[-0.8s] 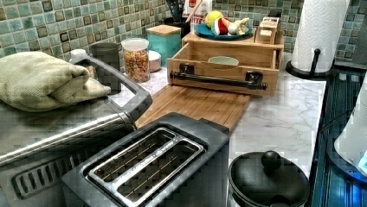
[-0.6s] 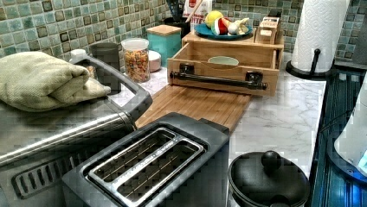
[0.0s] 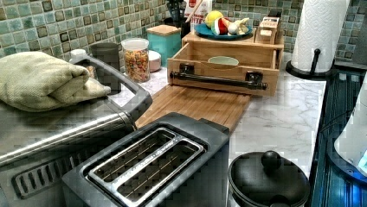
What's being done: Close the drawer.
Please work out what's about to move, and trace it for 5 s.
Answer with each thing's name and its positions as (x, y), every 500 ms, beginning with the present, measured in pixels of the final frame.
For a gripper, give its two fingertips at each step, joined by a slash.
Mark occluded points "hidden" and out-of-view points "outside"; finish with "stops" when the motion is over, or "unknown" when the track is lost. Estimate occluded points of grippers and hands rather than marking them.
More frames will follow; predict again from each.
wooden drawer with black handle: (224, 68) (224, 68) (224, 68) (224, 68) (224, 68) (224, 68) (224, 68) (225, 67) (227, 64) (229, 60) (230, 57)
black robot gripper: (177, 25)/(179, 24) (179, 41)/(181, 40) (182, 57)/(185, 56) (184, 68)/(187, 67) (192, 78)/(195, 77) (201, 89)/(204, 89) (206, 95)/(210, 95) (207, 91)/(211, 91) (209, 86)/(212, 85) (212, 80)/(215, 79) (215, 75)/(218, 75)

